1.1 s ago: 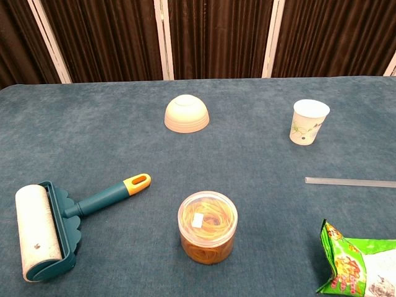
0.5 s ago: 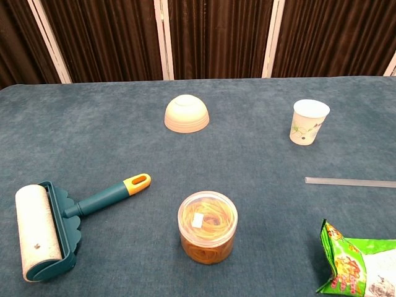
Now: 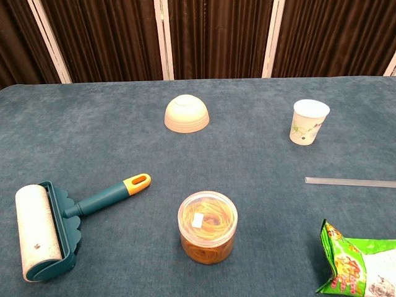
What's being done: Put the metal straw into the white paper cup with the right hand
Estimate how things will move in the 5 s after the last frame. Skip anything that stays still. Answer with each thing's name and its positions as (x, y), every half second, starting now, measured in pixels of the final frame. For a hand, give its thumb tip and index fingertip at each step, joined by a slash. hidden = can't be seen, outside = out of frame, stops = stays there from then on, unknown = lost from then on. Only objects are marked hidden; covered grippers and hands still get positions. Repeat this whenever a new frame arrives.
translucent gray straw: (354, 183) (354, 183) (354, 183) (354, 183) (354, 183) (354, 182) (351, 177) (337, 146) (330, 53) (328, 28) (318, 44)
right robot hand: outside outside (379, 168)/(377, 153) (358, 177)/(356, 162) (351, 180)/(350, 166) (352, 184)/(351, 171) (349, 182)/(348, 173) (335, 150)/(334, 140) (329, 54)/(331, 44) (326, 18)/(329, 24) (315, 41)/(319, 51)

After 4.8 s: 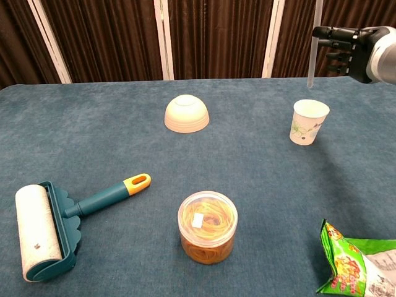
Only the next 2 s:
translucent gray straw: (316, 37) (320, 54) (314, 74) (311, 99) (309, 99)
right robot hand: (314, 32)/(317, 42) (318, 54)/(322, 63) (312, 69)/(317, 77) (309, 70)/(316, 77) (342, 90)/(335, 58)

